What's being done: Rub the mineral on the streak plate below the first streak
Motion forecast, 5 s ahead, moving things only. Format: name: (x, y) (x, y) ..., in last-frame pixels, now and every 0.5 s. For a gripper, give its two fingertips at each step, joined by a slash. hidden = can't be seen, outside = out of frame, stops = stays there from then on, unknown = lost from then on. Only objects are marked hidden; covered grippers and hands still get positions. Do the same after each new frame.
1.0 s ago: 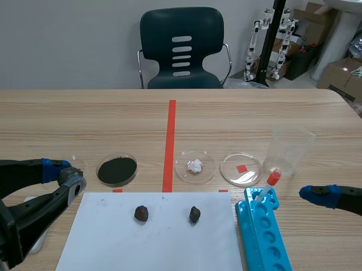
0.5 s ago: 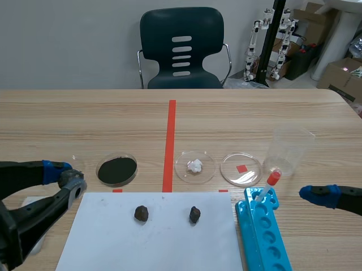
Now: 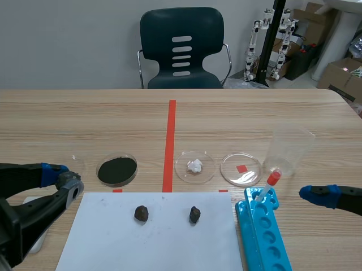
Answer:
robot's left gripper: (67, 174)/(74, 182) (53, 204)/(61, 209) (13, 239)/(23, 241) (9, 236)/(19, 235) (5, 228)/(15, 227) (12, 237)/(21, 236) (16, 234)/(25, 233) (28, 234)/(36, 233) (11, 236)/(21, 235) (13, 236)/(22, 235) (25, 234)/(34, 233)

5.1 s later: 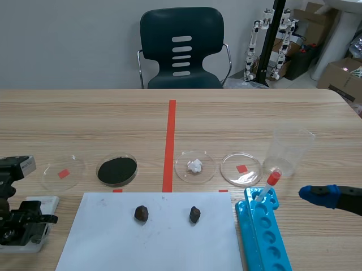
dark gray mineral: hidden hidden hidden hidden hidden (41, 182) (55, 170) (64, 178) (66, 192) stops
robot's left gripper: (35, 233)/(44, 232) outside/(4, 237) (31, 236)/(40, 235) outside/(9, 237) (38, 234)/(46, 233) (44, 187)/(51, 188) (49, 161)/(57, 163) (65, 182)/(74, 189) (66, 190)/(74, 198) stops

